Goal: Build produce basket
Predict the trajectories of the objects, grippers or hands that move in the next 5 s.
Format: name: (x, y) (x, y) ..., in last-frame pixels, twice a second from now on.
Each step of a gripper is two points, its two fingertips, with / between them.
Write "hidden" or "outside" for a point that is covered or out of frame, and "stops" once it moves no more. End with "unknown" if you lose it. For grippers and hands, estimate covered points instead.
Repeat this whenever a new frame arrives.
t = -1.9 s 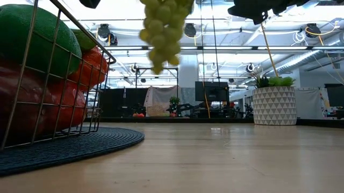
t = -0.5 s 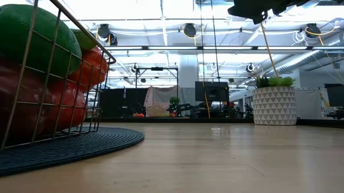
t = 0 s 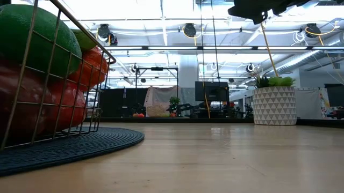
green cucumber: (71, 40) (71, 40) (71, 40) (71, 40) (72, 39) (77, 37) (80, 35) stops
robot's right gripper: (233, 3)/(228, 12) (234, 6)/(229, 15) (234, 6)/(229, 15) (234, 7)/(229, 15) (235, 8)/(229, 17) outside/(237, 10) outside/(285, 13) outside outside outside outside

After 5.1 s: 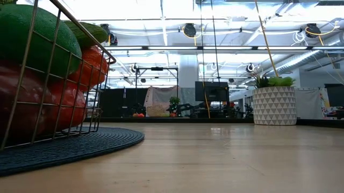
red grape bunch: hidden hidden (326, 48) hidden (241, 2) (230, 4) (210, 9) (167, 8) (119, 3) hidden (19, 1)

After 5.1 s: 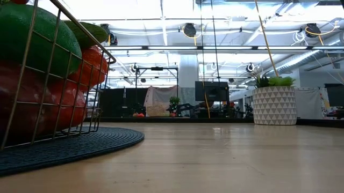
red grape bunch: (19, 1) (35, 4) (33, 9) stops
robot's left gripper: outside outside outside outside outside (108, 20)/(108, 20) (88, 30)/(88, 30) (84, 32)/(83, 32) (81, 35)/(80, 35) (80, 28)/(79, 27) (79, 27)/(79, 27)
robot's right gripper: outside outside outside/(103, 5) outside outside (271, 30)/(271, 30) (272, 38)/(272, 38) (270, 34)/(270, 34) (263, 38)/(263, 38) (261, 48)/(261, 48) (273, 40)/(273, 40)

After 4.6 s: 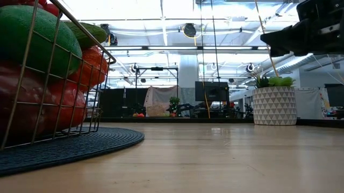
robot's left gripper: (79, 27)/(79, 27) (80, 28)/(79, 27) (77, 32)/(77, 32) (75, 38)/(74, 38) (81, 45)/(81, 45) stops
robot's right gripper: (263, 46)/(263, 46) (275, 39)/(275, 39) (278, 42)/(278, 42) stops

